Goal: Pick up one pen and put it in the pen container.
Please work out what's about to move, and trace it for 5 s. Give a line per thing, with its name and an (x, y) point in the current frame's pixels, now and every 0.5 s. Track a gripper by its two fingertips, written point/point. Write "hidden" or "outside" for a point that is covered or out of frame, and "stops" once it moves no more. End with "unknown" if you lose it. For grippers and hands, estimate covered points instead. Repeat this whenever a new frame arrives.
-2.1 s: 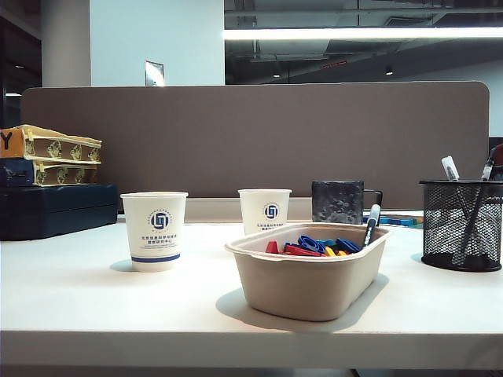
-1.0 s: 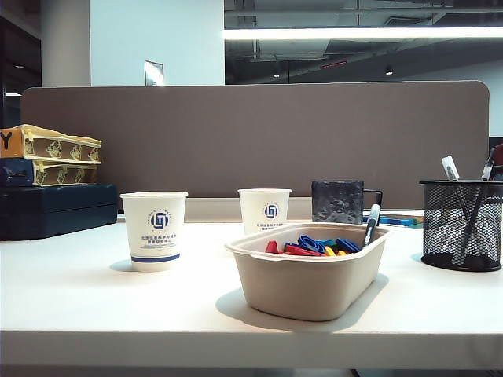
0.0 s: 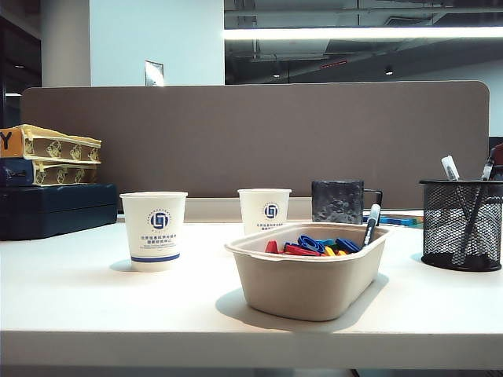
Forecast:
robot's left gripper: outside (65, 15)/(68, 12) (113, 52)/(116, 48) (121, 64)/(124, 60) (125, 65)/(129, 58) (176, 67)/(181, 60) (206, 111)/(211, 105) (208, 104)/(217, 93) (216, 127)/(224, 118) (216, 135)/(225, 125) (216, 134)/(225, 125)
robot's right gripper: outside outside (421, 48)/(431, 59) (400, 103)/(413, 117) (392, 93)/(402, 110) (384, 137)/(395, 155) (380, 153)/(392, 171) (379, 183)/(398, 207) (371, 177)/(388, 199) (369, 192)/(387, 214) (369, 207)/(387, 229)

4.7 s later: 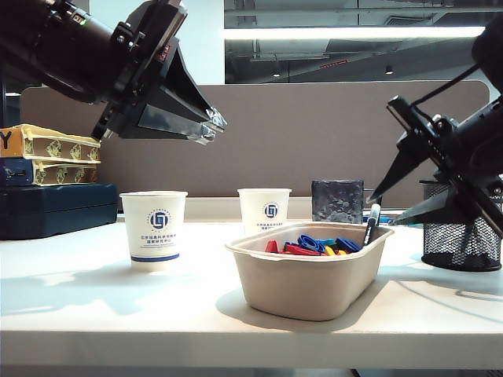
black pen with clear cap: (369, 233) (369, 233) (363, 234) (357, 235) (355, 235) (337, 200) (318, 146) (319, 101) (342, 84) (383, 89) (424, 107)
black mesh pen holder: (462, 225) (462, 225) (462, 225) (458, 225) (457, 224) (455, 223) (450, 223) stops
robot's left gripper: (216, 134)/(225, 125) (216, 134)/(225, 125) (216, 134)/(225, 125) (215, 137)/(225, 127) (215, 137)/(225, 127) (223, 108)/(232, 98) (233, 82)/(241, 70) (238, 79)/(246, 66) (226, 75)/(235, 64) (169, 98)/(179, 93) (108, 40)/(119, 37)
robot's right gripper: (370, 202)/(387, 224) (367, 205)/(385, 226) (346, 197)/(361, 217) (347, 217)/(359, 233) (350, 220)/(354, 227) (335, 188)/(339, 193) (312, 117)/(315, 122) (311, 80)/(314, 86) (327, 50)/(329, 55) (374, 46)/(376, 49) (399, 72)/(403, 73)

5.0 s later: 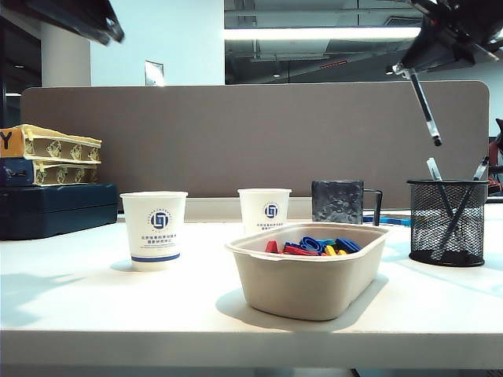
black pen with clear cap: (424, 107) (449, 131) (448, 156) (455, 178) (459, 188) (478, 194) (490, 198) stops
black mesh pen holder: (447, 223) (447, 223) (447, 223) (452, 224) (456, 225) (480, 228) (495, 229) stops
robot's left gripper: (108, 40)/(119, 37) (78, 8)/(90, 5) (76, 3)/outside (75, 4)/outside (75, 4)/outside (75, 4)/outside (75, 4)/outside outside outside outside outside
robot's right gripper: (399, 72)/(403, 73) (416, 97)/(420, 98) (415, 123)/(419, 124) (417, 146)/(421, 146) (419, 156)/(423, 157) (423, 179)/(436, 181) (418, 139)/(430, 141) (426, 81)/(439, 83) (449, 24)/(463, 27) outside outside

